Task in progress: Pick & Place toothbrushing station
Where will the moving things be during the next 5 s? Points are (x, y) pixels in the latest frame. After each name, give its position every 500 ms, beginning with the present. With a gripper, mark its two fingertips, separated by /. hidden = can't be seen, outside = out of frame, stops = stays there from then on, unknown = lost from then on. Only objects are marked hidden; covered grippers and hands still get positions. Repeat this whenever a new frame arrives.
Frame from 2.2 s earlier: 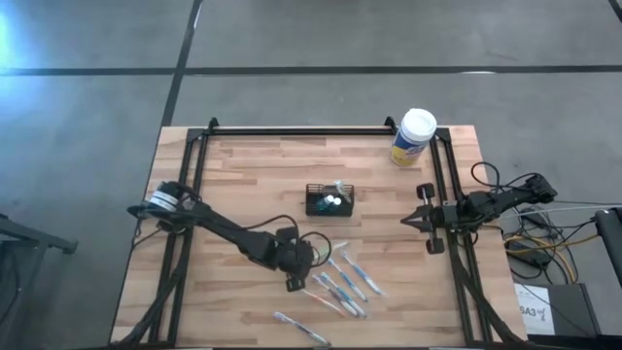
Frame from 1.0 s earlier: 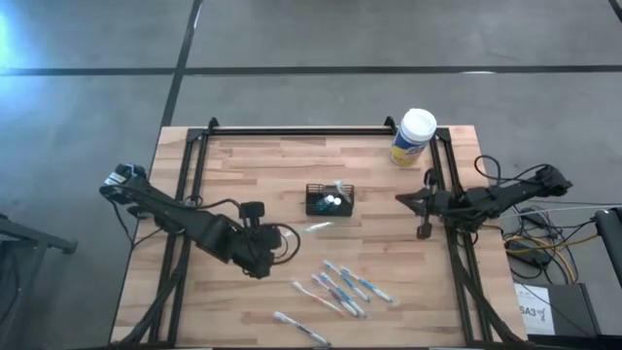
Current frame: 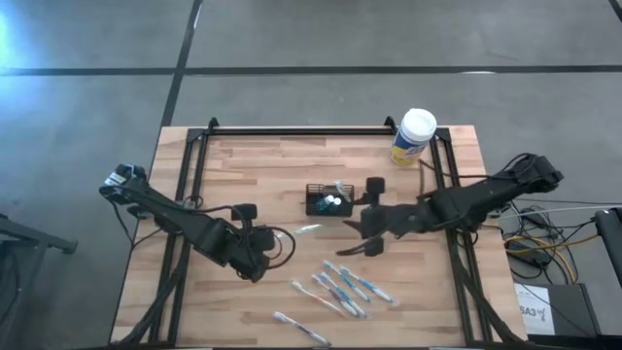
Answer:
green toothbrush: (296, 231) (299, 227) (303, 227) (304, 227) (305, 228) (305, 229) (314, 232) (330, 235) (338, 238) (336, 250) (332, 249)
robot's left gripper: (267, 239)/(267, 240) (268, 236)/(268, 237) (271, 235)/(271, 236) (275, 234)/(275, 235) (275, 233)/(275, 234) (277, 230)/(278, 241) (257, 224)/(260, 242) (269, 244)/(271, 259) (281, 230)/(283, 243) (312, 229)/(316, 249) (332, 239)/(333, 259)
robot's right gripper: (343, 221)/(343, 205) (321, 231)/(319, 216) (313, 224)/(312, 211) (311, 227)/(310, 219) (310, 226)/(310, 225) (312, 227)/(312, 226) (321, 233)/(321, 232) (342, 233)/(341, 232) (343, 237)/(343, 236) (339, 245)/(338, 244) (336, 244)/(335, 242)

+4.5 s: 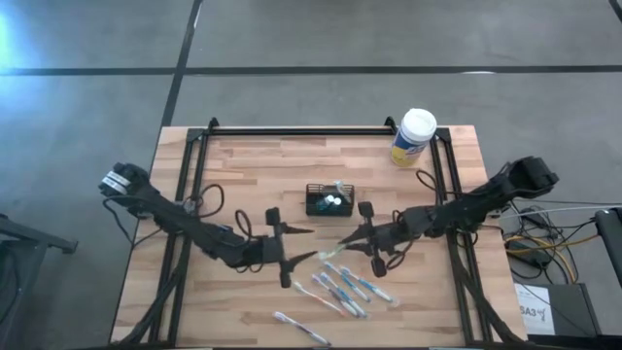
green toothbrush: (336, 250) (332, 249) (328, 248) (325, 247) (308, 244) (261, 220) (243, 207) (237, 201) stops
robot's left gripper: (312, 229)/(316, 249) (332, 239)/(333, 259) (334, 246)/(333, 260) (334, 252)/(334, 253) (324, 246)/(324, 246) (271, 214)/(271, 215) (250, 203)/(251, 203) (243, 195)/(243, 195) stops
robot's right gripper: (339, 245)/(338, 244) (336, 244)/(335, 242) (329, 240)/(329, 239) (327, 241)/(326, 240) (333, 237)/(333, 227) (373, 217)/(374, 203) (386, 211)/(386, 210) (389, 218)/(389, 217) stops

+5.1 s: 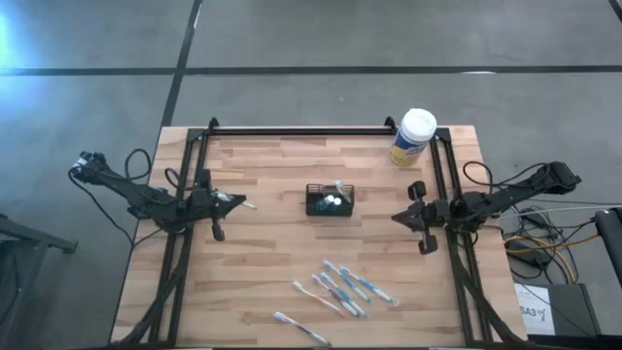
green toothbrush: (235, 200) (235, 200) (236, 200) (240, 201) (274, 193) (310, 177) (319, 185) (319, 192) (317, 193) (314, 193) (312, 193)
robot's left gripper: (243, 195)/(244, 195) (243, 195)/(244, 196) (244, 195)/(244, 196) (249, 197)/(249, 198) (285, 186)/(285, 187) (318, 173)/(318, 173) (326, 179)/(327, 179) (328, 182)/(328, 182) (324, 184)/(326, 190) (321, 170)/(325, 189) (260, 179)/(262, 195)

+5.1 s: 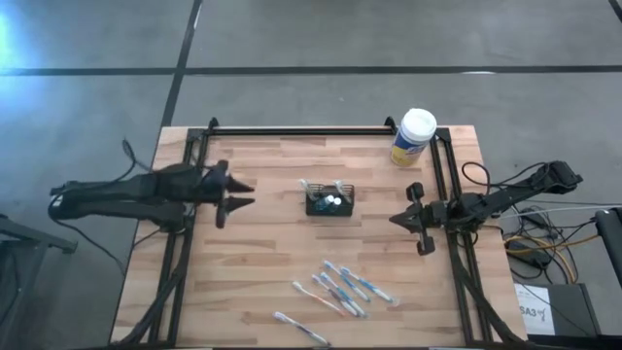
blue and white toothbrush: (367, 285) (367, 285) (367, 285) (367, 285) (367, 285) (367, 285) (368, 283) (370, 275) (376, 254) (382, 240) (379, 230)
robot's left gripper: (254, 187)/(255, 198) (244, 210)/(244, 210) (244, 215)/(244, 215) (244, 213)/(244, 214) (244, 212)/(243, 214) (244, 212)/(243, 213) (244, 212)/(243, 214) (244, 212)/(243, 214) (244, 213)/(244, 214) (245, 208)/(244, 210) (248, 194)/(248, 195)
robot's right gripper: (390, 219)/(390, 219) (390, 219)/(390, 219) (385, 216)/(385, 216) (394, 227)/(394, 227) (388, 279)/(389, 272) (376, 291)/(379, 277) (377, 294)/(379, 280) (380, 281)/(380, 280) (381, 257)/(381, 256) (379, 239)/(379, 238) (375, 225)/(375, 224)

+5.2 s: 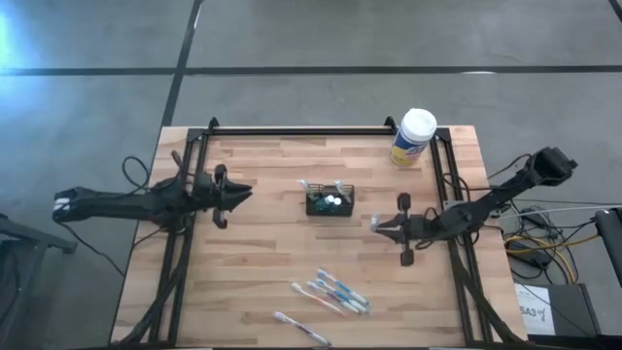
blue and white toothbrush: (375, 227) (355, 232) (348, 229) (350, 226) (350, 225) (351, 223) (325, 211) (307, 208) (291, 206) (290, 202) (308, 197)
robot's left gripper: (254, 190)/(255, 194) (294, 195)/(291, 212) (318, 203)/(314, 222) (335, 210)/(332, 228) (352, 212)/(349, 230) (356, 212)/(356, 218) (339, 207)/(338, 209) (279, 194)/(279, 196) (278, 202)/(278, 204) (299, 197)/(299, 199) (314, 193)/(314, 195)
robot's right gripper: (372, 228)/(372, 228) (351, 231)/(351, 231) (349, 231)/(349, 230) (350, 224)/(350, 223) (350, 223)/(350, 222) (350, 222)/(350, 221) (350, 221)/(352, 211) (361, 233)/(361, 228) (388, 228)/(388, 228) (393, 221)/(393, 221) (392, 220)/(392, 220)

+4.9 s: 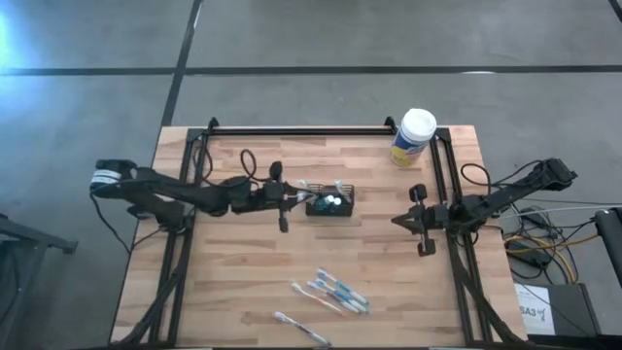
blue and white toothbrush: (307, 196) (314, 199) (317, 201) (318, 204) (316, 205) stops
robot's left gripper: (312, 191)/(312, 193) (318, 192)/(318, 193) (322, 193)/(322, 194) (323, 196)/(323, 199) (322, 195)/(324, 210) (296, 191)/(296, 211) (250, 201)/(249, 204) (248, 210)/(248, 210) stops
robot's right gripper: (392, 220)/(392, 220) (392, 220)/(392, 220) (392, 220)/(392, 220) (392, 220)/(392, 220) (392, 220)/(392, 220) (391, 221)/(391, 221) (391, 221)/(391, 221) (390, 222)/(390, 222) (383, 225)/(383, 225) (363, 241)/(363, 241) (341, 275)/(343, 270)

